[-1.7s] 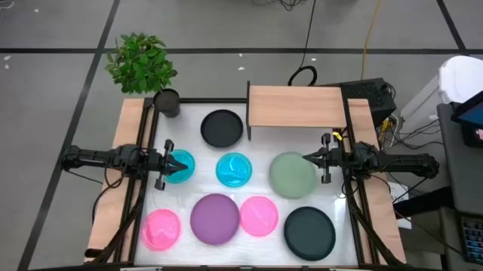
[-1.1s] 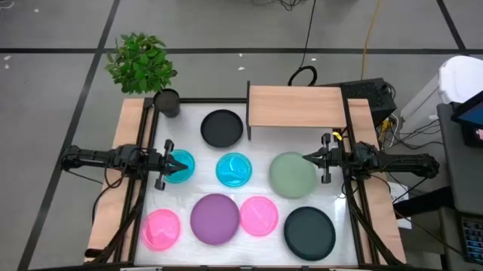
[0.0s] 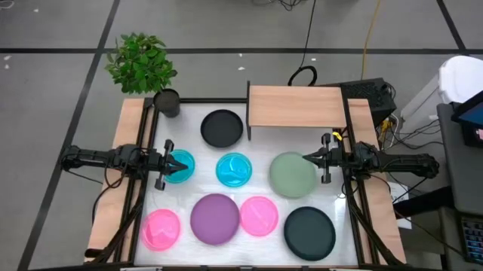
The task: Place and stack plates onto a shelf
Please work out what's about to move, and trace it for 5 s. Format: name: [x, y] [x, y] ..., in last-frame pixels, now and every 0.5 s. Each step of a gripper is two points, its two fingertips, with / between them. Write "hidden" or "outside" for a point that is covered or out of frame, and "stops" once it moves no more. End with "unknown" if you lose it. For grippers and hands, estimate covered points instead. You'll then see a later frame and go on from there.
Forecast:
robot's left gripper: [188, 168]/[188, 169] [188, 168]/[188, 169] [188, 168]/[188, 169] [188, 168]/[188, 169] [188, 168]/[188, 169] [188, 168]/[188, 168] [188, 166]/[188, 167] [190, 162]/[190, 163] [190, 157]/[190, 158] [199, 157]/[199, 158] [208, 167]/[208, 168]
robot's right gripper: [301, 158]/[301, 158] [302, 158]/[302, 158] [302, 158]/[302, 158] [304, 151]/[304, 151] [299, 141]/[299, 141] [294, 146]/[294, 146] [292, 149]/[292, 149] [294, 158]/[294, 158] [290, 163]/[290, 163] [292, 175]/[293, 174] [294, 188]/[294, 183]

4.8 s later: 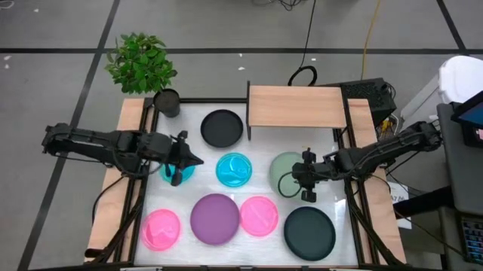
light green plate: [293, 175] [293, 175] [292, 174] [291, 174] [287, 173] [284, 170] [289, 160] [293, 151] [299, 140] [308, 120] [318, 101]
robot's left gripper: [204, 163]/[204, 164] [210, 169]/[210, 170] stops
robot's right gripper: [294, 182]/[294, 179] [294, 197]/[294, 191] [295, 200]/[294, 194] [295, 196]/[294, 195] [289, 197]/[289, 196] [287, 193]/[287, 193] [292, 190]/[292, 190] [292, 181]/[292, 181] [299, 163]/[299, 163] [303, 142]/[303, 142] [310, 121]/[310, 121]

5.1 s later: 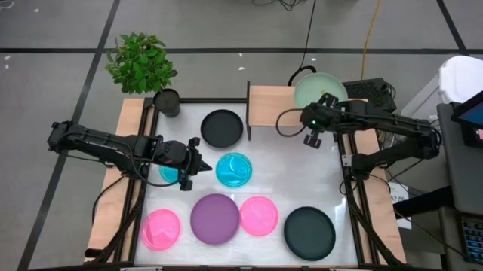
light green plate: [321, 96] [321, 100] [321, 103] [321, 104] [321, 104] [320, 105] [320, 106] [316, 109] stops
robot's left gripper: [212, 168]/[212, 169] [212, 168]/[212, 169] [212, 168]/[212, 169] [212, 168]/[212, 169] [212, 168]/[212, 169] [212, 168]/[212, 169] [212, 168]/[212, 169] [212, 168]/[212, 169] [197, 179]/[197, 180] [186, 182]/[186, 188] [181, 179]/[182, 187]
robot's right gripper: [309, 118]/[309, 118] [309, 121]/[309, 121] [306, 125]/[306, 125] [307, 125]/[307, 125] [308, 125]/[308, 124] [306, 124]/[306, 123] [306, 124]/[308, 120] [291, 129]/[294, 125] [282, 160]/[284, 155] [279, 177]/[280, 171] [279, 177]/[280, 171]

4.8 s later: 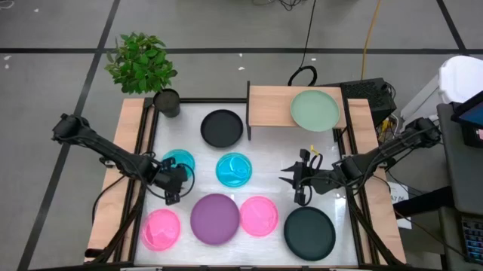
translucent blue plate: [177, 166] [177, 166] [177, 164] [178, 163] [183, 165] [194, 159] [212, 143] [229, 127] [249, 115] [272, 111] [272, 109]
robot's left gripper: [182, 180]/[183, 188] [179, 177]/[180, 186] [180, 180]/[180, 183] [180, 180]/[180, 180] [183, 181]/[183, 181] [185, 178]/[185, 178] [197, 164]/[197, 164] [219, 143]/[219, 143] [243, 132]/[243, 132] [263, 129]/[263, 129] [265, 127]/[265, 127]

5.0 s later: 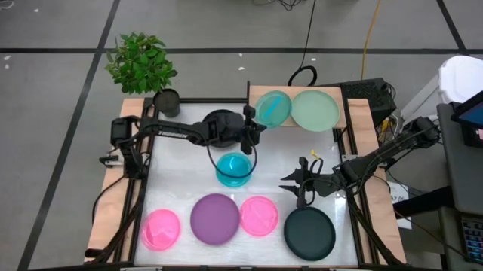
robot's left gripper: [265, 127]/[265, 127] [262, 123]/[262, 123] [261, 119]/[261, 122] [263, 115]/[264, 120] [255, 125]/[255, 130] [225, 158]/[225, 163] [217, 187]/[217, 191] [217, 199]/[217, 204] [218, 203]/[217, 209] stops
robot's right gripper: [279, 185]/[280, 180] [279, 185]/[280, 180] [279, 185]/[280, 180] [279, 185]/[280, 180] [280, 185]/[281, 180] [280, 186]/[281, 180] [294, 213]/[294, 207] [307, 254]/[307, 247] [321, 267]/[321, 262] [320, 263]/[318, 257] [320, 261]/[319, 256]

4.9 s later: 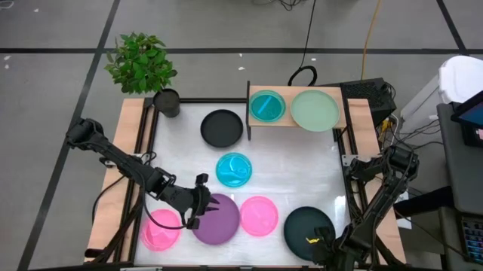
large dark teal plate: [309, 233] [310, 230] [314, 212] [311, 193] [304, 175] [300, 160] [303, 141] [309, 119] [314, 106] [314, 108] [315, 110]
robot's left gripper: [219, 204]/[218, 209] [220, 202]/[219, 207] [224, 191]/[223, 196] [221, 189]/[221, 194] [217, 188]/[216, 193] stops
robot's right gripper: [319, 263]/[317, 257] [319, 257]/[319, 256] [323, 236]/[323, 236] [316, 215]/[316, 215] [307, 198]/[307, 198] [304, 182]/[304, 182] [307, 169]/[307, 169] [312, 143]/[312, 143] [314, 131]/[314, 131] stops

